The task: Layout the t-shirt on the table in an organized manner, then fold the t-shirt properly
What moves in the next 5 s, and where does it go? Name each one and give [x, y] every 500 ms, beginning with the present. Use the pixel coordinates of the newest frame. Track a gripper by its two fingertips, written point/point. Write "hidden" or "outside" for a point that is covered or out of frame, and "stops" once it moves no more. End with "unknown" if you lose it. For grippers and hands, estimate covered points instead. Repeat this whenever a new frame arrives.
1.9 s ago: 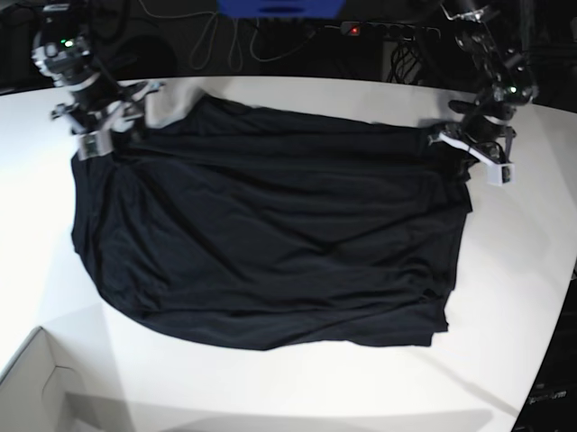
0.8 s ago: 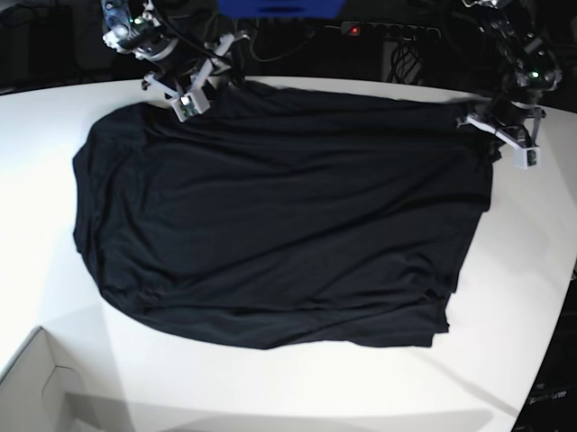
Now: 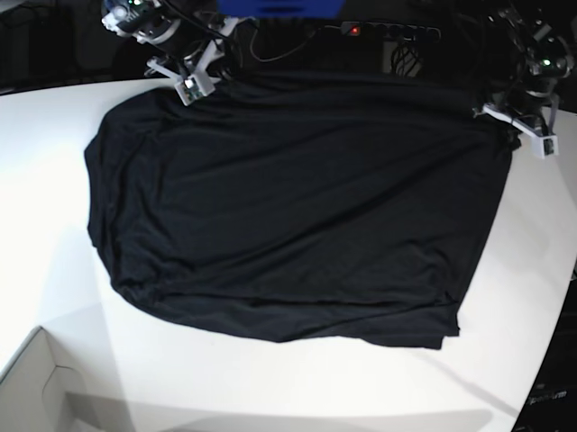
black t-shirt: [296, 203] [298, 200] [300, 209] [299, 221] [291, 227] [282, 231] [276, 234] stops
robot's left gripper: [505, 141]/[502, 141] [509, 141]/[507, 142] [518, 155]/[516, 155] [519, 178]/[517, 178] [509, 205]/[507, 205] [489, 229]/[487, 229] [485, 247]/[482, 247] [485, 245]/[475, 245] [528, 235]/[491, 240] [503, 212]/[469, 218] [478, 229]/[449, 232]
robot's right gripper: [236, 69]/[234, 70] [236, 57]/[234, 58] [235, 88]/[233, 89] [236, 115]/[234, 116] [234, 142]/[232, 143] [229, 161]/[227, 162] [220, 173]/[218, 174] [218, 172]/[216, 173] [193, 172]/[169, 179] [175, 147]/[149, 153] [141, 128]/[113, 132]

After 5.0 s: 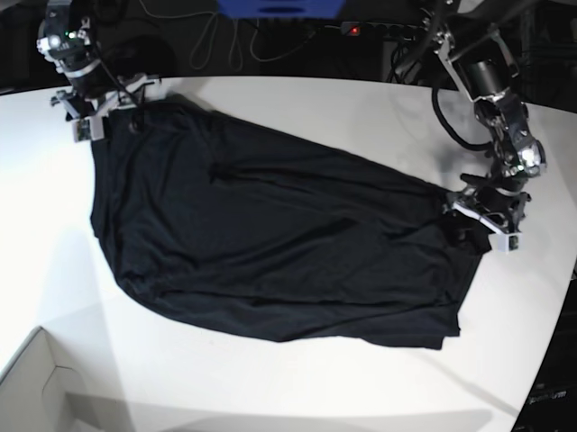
black t-shirt: [273, 232] [281, 229] [307, 222] [316, 219] [316, 219] [319, 217] [322, 216] stops
robot's left gripper: [478, 229]/[449, 232] [474, 230]/[471, 231] [501, 208]/[499, 209] [510, 200]/[507, 201] [511, 200]/[508, 201] [518, 198]/[516, 199] stops
robot's right gripper: [141, 128]/[113, 132] [160, 106]/[132, 114] [190, 91]/[163, 102] [211, 102]/[184, 116] [206, 111]/[198, 115] [190, 115]/[188, 116] [228, 103]/[205, 119] [242, 102]/[219, 119] [237, 104]/[221, 116] [241, 102]/[240, 103] [226, 108]/[225, 108]

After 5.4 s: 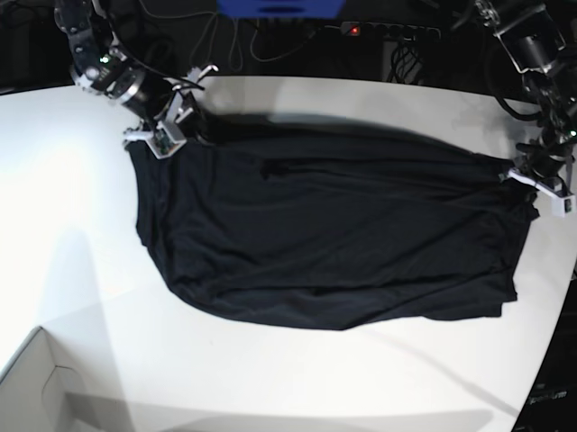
black t-shirt: [327, 220] [327, 223] [326, 221] [328, 216] [334, 202] [338, 191] [338, 187] stops
robot's left gripper: [519, 199]/[516, 200] [519, 199]/[516, 199] [519, 199]/[516, 200] [519, 199]/[516, 199] [519, 195]/[516, 195] [535, 165]/[532, 165] [534, 160]/[531, 161] [543, 155]/[524, 159] [555, 151]/[537, 157] [563, 170]/[544, 176] outside/[555, 228]
robot's right gripper: [214, 138]/[213, 139] [205, 145]/[198, 151] [179, 129]/[156, 144] [195, 116]/[173, 130] [187, 94]/[184, 96] [176, 82]/[173, 84] [178, 77]/[175, 79] [177, 77]/[174, 80] [192, 77]/[172, 94] [183, 105]/[160, 123] [182, 141]/[158, 159]

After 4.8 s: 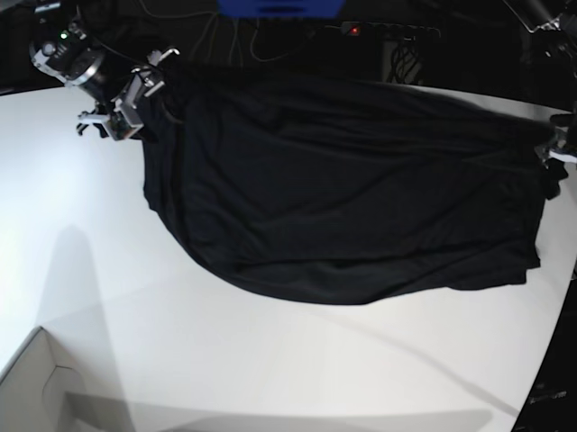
robot's left gripper: outside/[549, 194] [570, 238]/[539, 255] [533, 256]/[506, 276] [526, 257]/[513, 267] [522, 262]/[522, 262] [562, 243]/[543, 261] [540, 246]/[519, 261] [539, 248]/[518, 263] [536, 254]/[522, 263] [538, 268]/[537, 268] [539, 273]/[538, 273]
robot's right gripper: [183, 118]/[159, 136] [175, 160]/[151, 178] [174, 157]/[149, 175] [173, 155]/[149, 173] [173, 154]/[149, 172] [173, 153]/[149, 171] [173, 153]/[149, 171] [173, 153]/[149, 170] [172, 149]/[148, 166] [173, 150]/[149, 167] [182, 213]/[151, 232]

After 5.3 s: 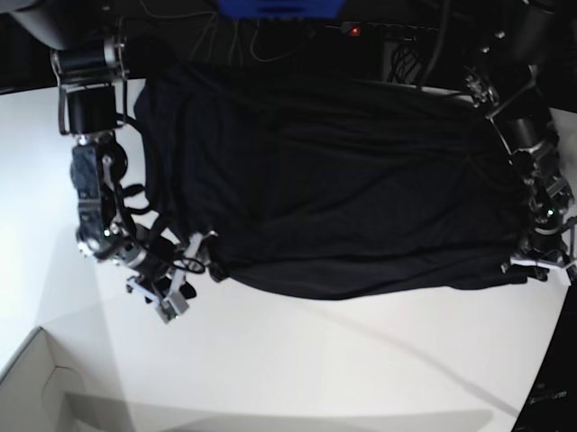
black t-shirt: [340, 182] [341, 182] [341, 184] [342, 186] [344, 180] [347, 170] stops
robot's left gripper: [537, 276]/[537, 276] [534, 283]/[534, 283] [534, 283]/[534, 283] [535, 283]/[534, 284] [547, 296]/[546, 296] [549, 251]/[548, 252] [548, 234]/[548, 235] [534, 263]/[533, 264] [524, 270]/[523, 270] [530, 245]/[506, 264] [530, 269]/[499, 286]
robot's right gripper: [221, 271]/[193, 287] [251, 290]/[225, 299] [250, 277]/[228, 282] [230, 278]/[229, 278] [218, 277]/[216, 278] [218, 245]/[217, 246] [215, 234]/[213, 235] stops

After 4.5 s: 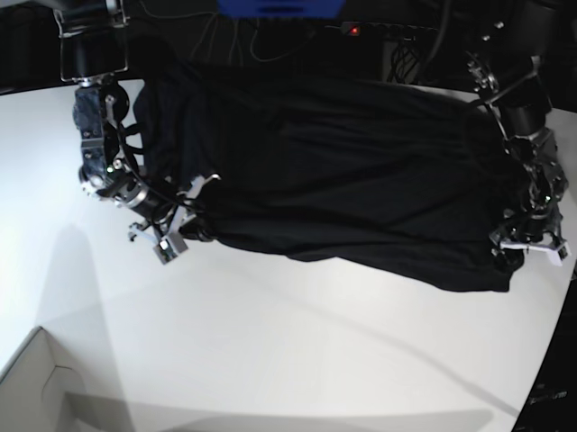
black t-shirt: [346, 170] [346, 170] [346, 170] [345, 171] [345, 170] [345, 170] [345, 170] [345, 168] [346, 167] [349, 166] [351, 151]
robot's left gripper: [530, 245]/[506, 264] [530, 269]/[499, 286] [514, 267]/[481, 277] [484, 276]/[482, 277] [510, 277]/[489, 279] [518, 271]/[486, 274] [519, 264]/[488, 269] [514, 258]/[501, 263] [509, 264]/[506, 265] [521, 266]/[519, 267] [540, 254]/[537, 255]
robot's right gripper: [214, 234]/[213, 235] [214, 232]/[213, 233] [214, 232]/[213, 233] [215, 232]/[213, 232] [215, 231]/[214, 232] [215, 231]/[214, 232] [215, 231]/[214, 232] [210, 232]/[208, 233] [212, 239]/[211, 240] [219, 234]/[217, 235] [231, 193]/[230, 194]

